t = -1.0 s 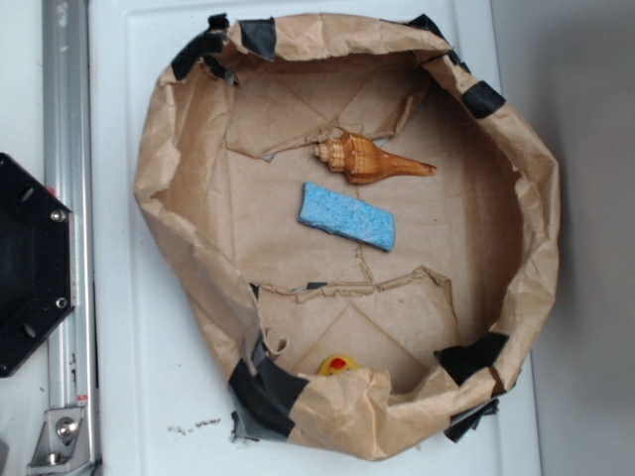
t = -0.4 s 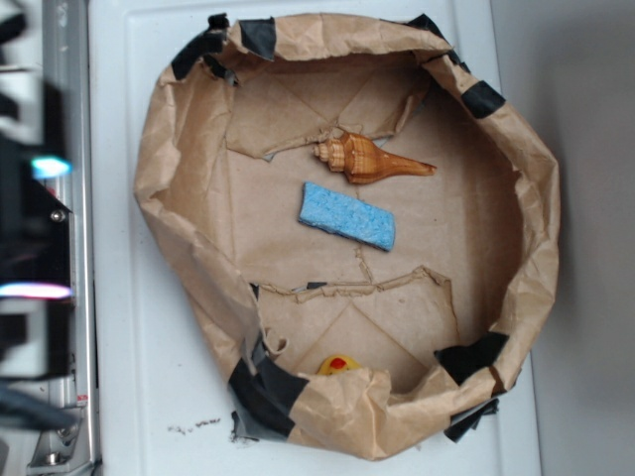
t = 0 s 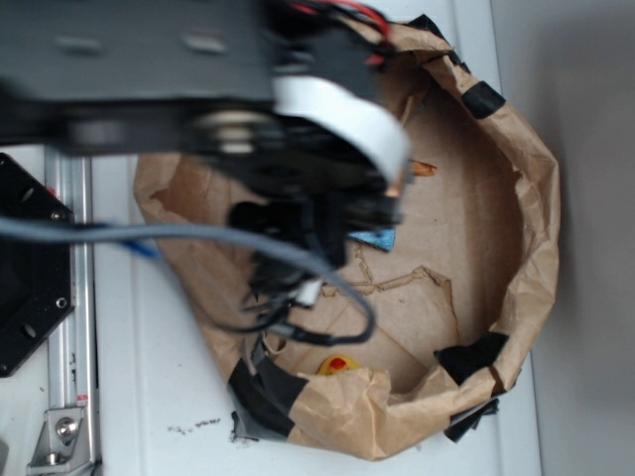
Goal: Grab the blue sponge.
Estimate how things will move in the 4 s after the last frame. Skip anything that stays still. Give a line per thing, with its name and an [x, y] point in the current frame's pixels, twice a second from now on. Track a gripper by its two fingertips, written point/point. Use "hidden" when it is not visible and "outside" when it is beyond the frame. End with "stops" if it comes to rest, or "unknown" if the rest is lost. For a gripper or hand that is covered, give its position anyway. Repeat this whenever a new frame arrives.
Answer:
blue sponge: [346, 216] [346, 216] hidden [352, 215] [359, 214] [359, 214] [359, 214] [388, 213] [417, 211]
orange spiral seashell: [369, 160] hidden [355, 159] hidden hidden hidden [325, 147] hidden hidden
black robot gripper: [310, 248]/[335, 139] [342, 244]/[369, 164] [335, 236]/[351, 188] [341, 227]/[356, 182] [335, 220]/[351, 159] [322, 228]/[343, 152] [314, 236]/[337, 165] [361, 232]/[379, 175] [409, 228]/[421, 184]

